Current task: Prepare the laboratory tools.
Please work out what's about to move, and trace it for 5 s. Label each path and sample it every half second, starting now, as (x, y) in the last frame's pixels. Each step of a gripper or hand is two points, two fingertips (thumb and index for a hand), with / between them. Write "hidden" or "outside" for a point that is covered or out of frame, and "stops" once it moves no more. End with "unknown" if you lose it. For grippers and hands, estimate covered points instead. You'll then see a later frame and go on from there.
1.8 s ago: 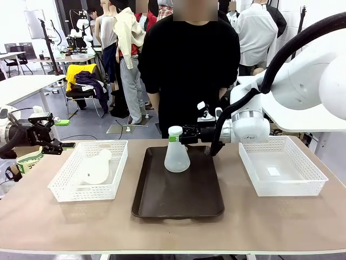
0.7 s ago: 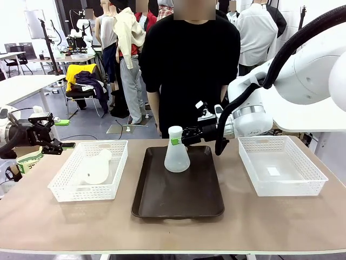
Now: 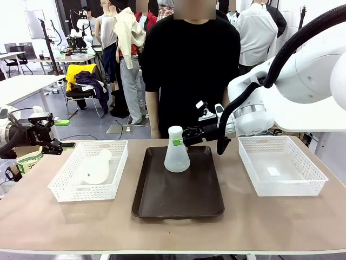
hand on the left: (159, 139)/(155, 144) (158, 139)/(154, 144) (157, 139)/(153, 144) (156, 139)/(151, 144) (154, 135)/(149, 140) (144, 120)/(136, 121) (123, 118)/(109, 124) (119, 121)/(104, 132) (119, 123)/(105, 136) (121, 123)/(106, 135) (123, 122)/(109, 133)
hand on the right: (221, 135)/(223, 140) (221, 136)/(223, 141) (221, 136)/(223, 141) (222, 138)/(224, 142) (226, 138)/(228, 143) (229, 138)/(232, 143) (233, 138)/(236, 143) (233, 138)/(236, 143) (232, 138)/(235, 143) stops
robot's left gripper: (69, 124)/(75, 145) (69, 124)/(75, 145) (69, 124)/(75, 145) (69, 124)/(75, 145) (69, 124)/(75, 145) (69, 124)/(75, 145) (69, 124)/(75, 145) (69, 124)/(75, 145) (69, 124)/(75, 145) (76, 118)/(79, 137) (100, 114)/(88, 122)
robot's right gripper: (177, 136)/(174, 142) (204, 120)/(198, 127) (234, 118)/(225, 124) (244, 122)/(234, 126) stops

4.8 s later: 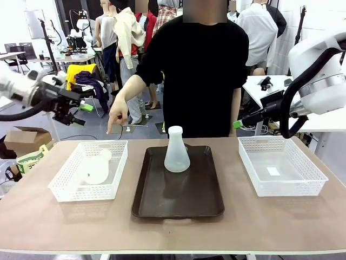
hand on the left: (122, 122)/(108, 134) (124, 121)/(110, 133) (127, 122)/(114, 134) (130, 123)/(119, 136) (131, 122)/(120, 135) (144, 121)/(132, 123) (158, 128)/(152, 130) (164, 134)/(160, 137) (167, 137)/(163, 140) (166, 138)/(161, 142) (165, 138)/(160, 142)
robot's left gripper: (92, 111)/(86, 124) (104, 127)/(88, 129) (111, 147)/(92, 148) (117, 152)/(97, 153) (117, 151)/(97, 152) (115, 153)/(97, 154) (116, 157)/(98, 157) (113, 160)/(102, 160) stops

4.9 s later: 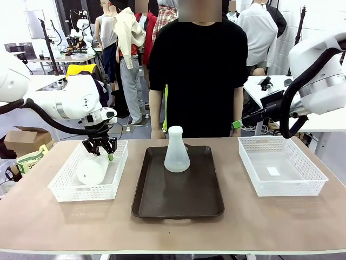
translucent conical flask: (94, 168) (94, 168) (86, 160) (78, 144) (74, 137) (74, 137) (81, 132) (111, 105) (131, 98) (144, 104) (157, 115)
hand on the right: (232, 138)/(235, 142) (232, 138)/(235, 142) (230, 136)/(233, 141) (214, 113)/(214, 120) (203, 110)/(202, 121) (197, 121)/(197, 140) (194, 126)/(195, 147) (194, 126)/(197, 147) (196, 125)/(199, 147) (197, 124)/(201, 146) (199, 124)/(203, 146)
robot's left gripper: (112, 161)/(101, 161) (112, 161)/(101, 161) (106, 151)/(96, 152) (96, 132)/(85, 133) (95, 125)/(84, 126) (96, 126)/(84, 127) (102, 121)/(91, 122) (129, 82)/(123, 87) (138, 77)/(134, 80) (138, 76)/(134, 79) (166, 94)/(165, 90)

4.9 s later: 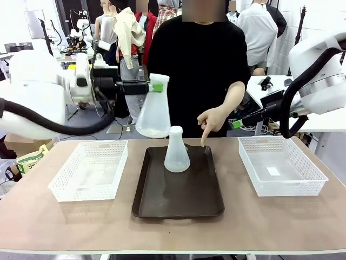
translucent conical flask: (154, 109) (169, 139) (177, 157) (179, 169) (177, 177) (176, 181) (176, 185) stops
hand on the right: (198, 123)/(202, 146) (202, 124)/(204, 145) (206, 116)/(208, 135) (215, 115)/(214, 130) (226, 128)/(227, 135) (231, 136)/(233, 141) stops
robot's left gripper: (162, 88)/(160, 86) (176, 122)/(175, 115) (186, 141)/(184, 134) (187, 154)/(186, 148) (185, 164)/(184, 157) (186, 164)/(184, 157) (179, 168)/(179, 155) (175, 175)/(176, 161) stops

